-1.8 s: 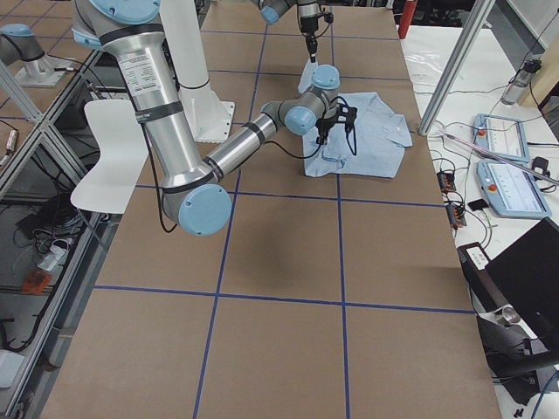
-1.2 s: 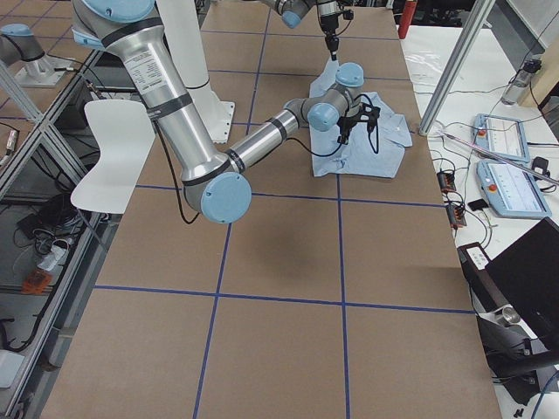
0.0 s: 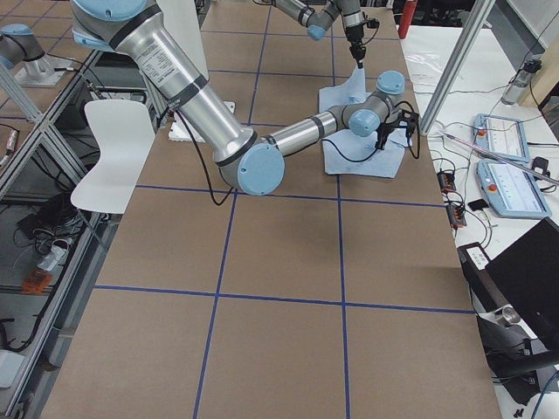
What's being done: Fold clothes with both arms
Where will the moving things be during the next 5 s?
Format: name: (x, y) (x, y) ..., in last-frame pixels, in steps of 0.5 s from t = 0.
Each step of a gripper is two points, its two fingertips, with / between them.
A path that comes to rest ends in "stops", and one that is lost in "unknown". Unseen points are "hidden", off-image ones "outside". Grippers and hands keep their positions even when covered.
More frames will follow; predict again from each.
light blue shirt: (362, 131) (362, 131) (362, 131) (362, 131) (362, 132) (363, 133) (363, 133) (363, 134) (363, 134) (363, 134) (342, 141)
robot's left gripper: (360, 69)/(360, 69) (365, 73)/(365, 73) (369, 75)/(369, 75) (371, 76)/(371, 76) (371, 76)/(371, 76) (369, 73)/(375, 75) stops
robot's right gripper: (381, 148)/(381, 148) (384, 147)/(384, 147) (384, 149)/(384, 149) (386, 153)/(386, 153) (387, 152)/(387, 152) (386, 151)/(383, 165) (361, 155)/(358, 173) (342, 162)/(340, 178) (337, 167)/(335, 177) (338, 172)/(338, 173) (325, 168)/(325, 168)

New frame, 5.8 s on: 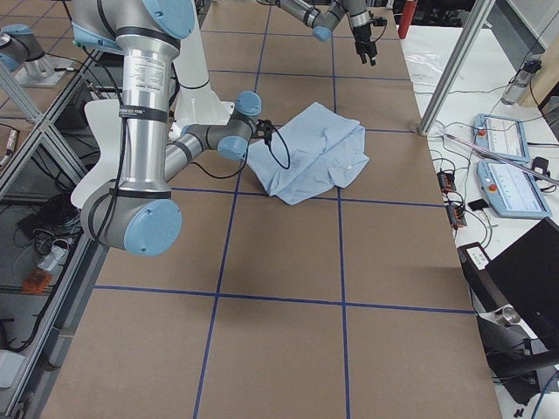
light blue shirt: (307, 154) (291, 156) (275, 158) (275, 158) (275, 158) (275, 158) (283, 154) (299, 147) (314, 140) (321, 139) (325, 138)
robot's left gripper: (364, 65)/(372, 66) (362, 64)/(370, 65) (346, 74)/(353, 77) (310, 100)/(316, 106) (299, 108)/(304, 115) (299, 110)/(303, 115) (302, 112)/(302, 112) (322, 101)/(322, 101) (356, 99)/(356, 99) (369, 100)/(369, 100) (370, 100)/(371, 101)
robot's right gripper: (240, 152)/(240, 152) (205, 138)/(205, 141) (245, 118)/(246, 137) (277, 118)/(277, 140) (282, 118)/(282, 140) (283, 118)/(282, 140) (284, 118)/(283, 141) (286, 119)/(285, 142) (292, 121)/(291, 144) (293, 122)/(292, 144) (297, 123)/(297, 145)

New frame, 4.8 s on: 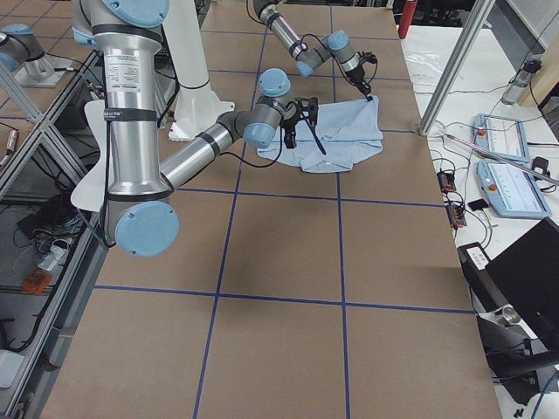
robot's left gripper: (370, 101)/(370, 101) (369, 93)/(375, 96) (352, 74)/(358, 77) (346, 69)/(351, 71) stops
robot's right gripper: (295, 123)/(294, 145) (296, 122)/(296, 143) (285, 115)/(286, 133) (273, 120)/(278, 132) (270, 126)/(276, 137) (268, 132)/(274, 142) (272, 139)/(278, 148) (276, 159)/(284, 169) (278, 156)/(285, 167) (298, 134)/(306, 145) (316, 127)/(324, 138)

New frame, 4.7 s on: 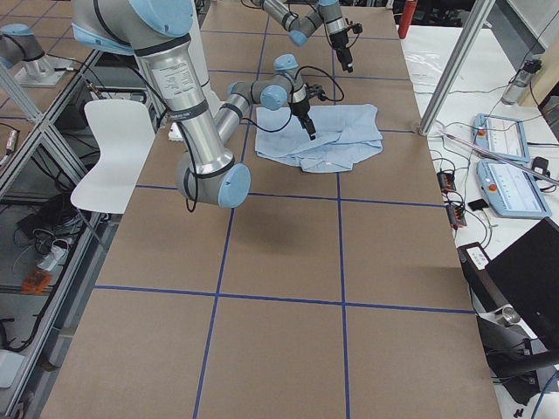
robot's left gripper: (345, 72)/(350, 73) (345, 72)/(350, 74) (345, 72)/(350, 74) (345, 72)/(349, 74) (344, 73)/(349, 75) (344, 74)/(348, 76) (328, 83)/(333, 84) (287, 92)/(293, 96) (254, 103)/(261, 110) (253, 108)/(259, 116) (255, 110)/(259, 116)
robot's right gripper: (305, 129)/(313, 140) (320, 129)/(328, 140) (327, 135)/(335, 145) (328, 139)/(337, 149) (338, 153)/(348, 163) (344, 155)/(356, 167) (329, 152)/(339, 167) (310, 146)/(316, 164) (304, 141)/(307, 161) stops

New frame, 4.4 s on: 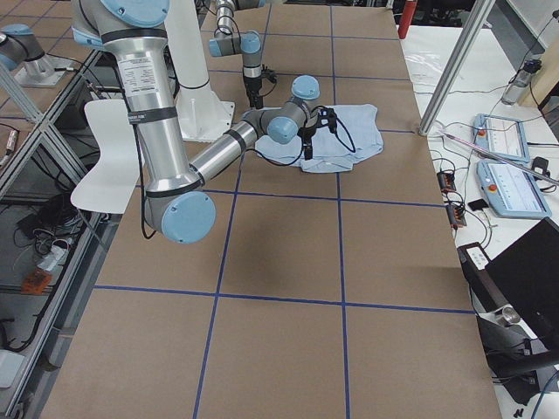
robot's left gripper: (253, 108)/(259, 116) (254, 110)/(259, 116) (257, 111)/(261, 116) (260, 109)/(264, 114) (258, 107)/(264, 114) (258, 108)/(264, 115) (259, 110)/(263, 115) (261, 112)/(262, 114) (265, 111)/(265, 111) stops
robot's right gripper: (304, 140)/(307, 159) (304, 139)/(307, 158) (304, 139)/(307, 158) (304, 140)/(308, 159) (304, 140)/(308, 159) (304, 141)/(308, 160) (304, 142)/(308, 161) (304, 142)/(308, 161) (302, 140)/(305, 159) (287, 133)/(282, 151) (272, 130)/(259, 144)

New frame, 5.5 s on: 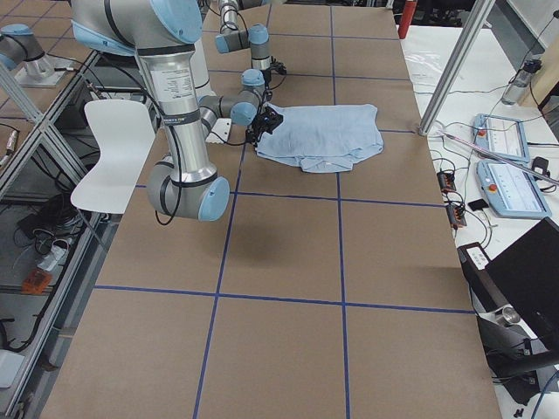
light blue shirt: (320, 136) (320, 136) (320, 136) (320, 136) (320, 136) (320, 136) (305, 134) (291, 131) (287, 131) (292, 132) (298, 133)
robot's left gripper: (266, 109)/(266, 109) (266, 109)/(266, 109) (266, 109)/(266, 109) (266, 109)/(266, 109) (266, 109)/(267, 109) (267, 108)/(267, 108) (265, 102)/(266, 102) (252, 89)/(252, 90) (242, 76)/(242, 76) (258, 80)/(258, 80) (297, 85)/(297, 85)
robot's right gripper: (270, 134)/(256, 146) (269, 140)/(256, 151) (266, 142)/(253, 153) (264, 145)/(255, 153) (263, 144)/(258, 149) (263, 144)/(263, 144) (260, 134)/(260, 134) (238, 113)/(237, 113) (235, 106)/(235, 106) (260, 109)/(260, 109) (286, 118)/(286, 118)

